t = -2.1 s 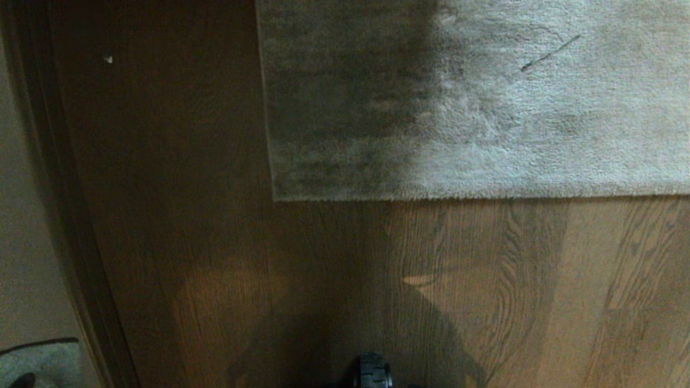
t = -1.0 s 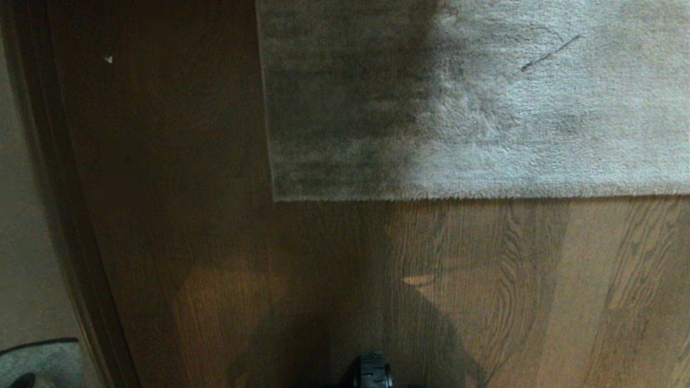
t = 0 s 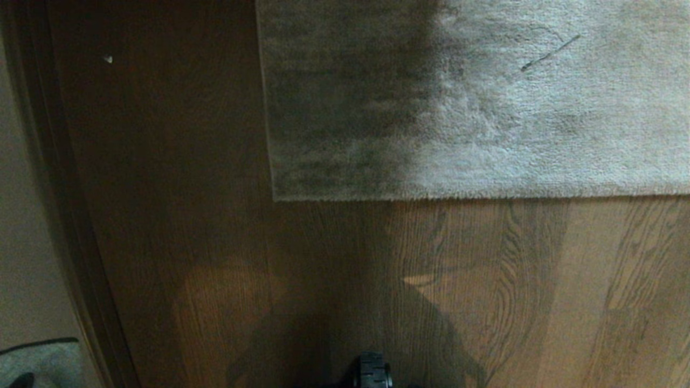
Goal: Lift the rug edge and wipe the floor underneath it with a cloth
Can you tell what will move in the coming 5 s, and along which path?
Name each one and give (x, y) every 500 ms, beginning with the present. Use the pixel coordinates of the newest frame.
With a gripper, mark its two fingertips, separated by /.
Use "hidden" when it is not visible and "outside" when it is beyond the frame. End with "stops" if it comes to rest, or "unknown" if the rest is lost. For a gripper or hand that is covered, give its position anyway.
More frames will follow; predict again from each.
grey cloth with dark backing: (34, 375) (34, 375) (34, 375) (34, 375) (31, 367) (35, 353) (79, 325) (125, 276) (149, 250) (156, 237) (158, 226)
robot's left gripper: outside outside outside outside outside (31, 350)/(37, 351) (80, 306)/(85, 305) (122, 256)/(126, 255) (147, 235)/(150, 235) (159, 223)/(163, 223) (155, 212)/(159, 212)

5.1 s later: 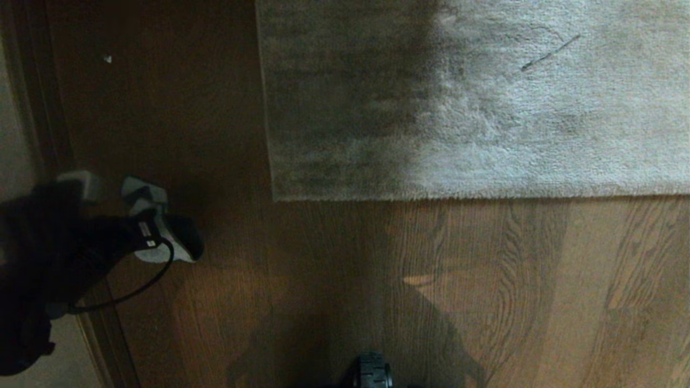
grey cloth with dark backing: (158, 223) (159, 214) (159, 205) (157, 194) (160, 185) stops
robot's left gripper: (155, 211)/(159, 211) (156, 202)/(160, 202) (155, 196)/(158, 196) (153, 185)/(156, 185) (141, 188)/(169, 184) (130, 189)/(175, 182) (117, 181)/(169, 172) (104, 191)/(162, 181) (89, 218)/(152, 207) (105, 239)/(131, 235) (137, 247)/(139, 246)

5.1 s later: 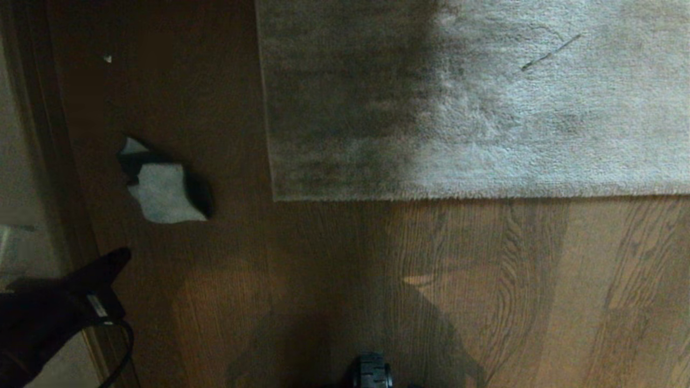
grey cloth with dark backing: (164, 184) (164, 184) (164, 184) (164, 184) (164, 184) (164, 184) (164, 184) (164, 184) (164, 184) (167, 186) (183, 197)
robot's left gripper: (135, 251)/(137, 251) (110, 310)/(112, 310) (81, 384)/(83, 385) outside outside stops

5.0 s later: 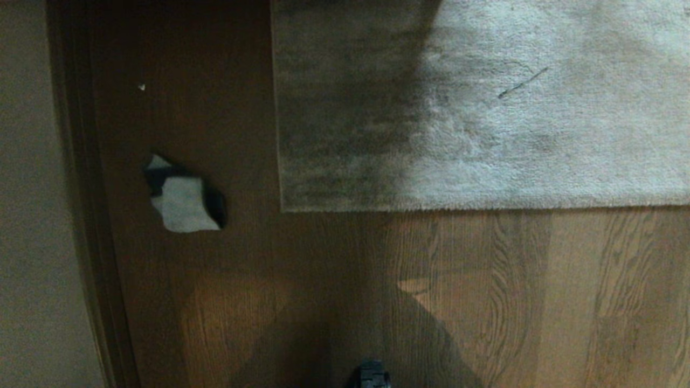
grey cloth with dark backing: (183, 197) (198, 210) (211, 224) (220, 237) (230, 250) (236, 264) (240, 277) (243, 292) (246, 307) (248, 323) (249, 341)

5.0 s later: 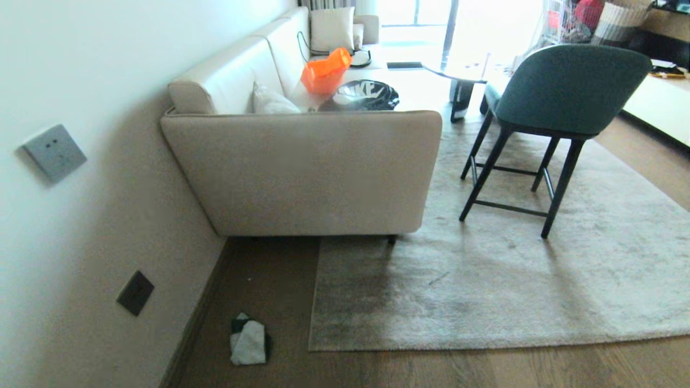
grey cloth with dark backing: (249, 341) (249, 344) (249, 347) (249, 347) (249, 347) (249, 347) (250, 348) (251, 349) (254, 354) (258, 362) (261, 368)

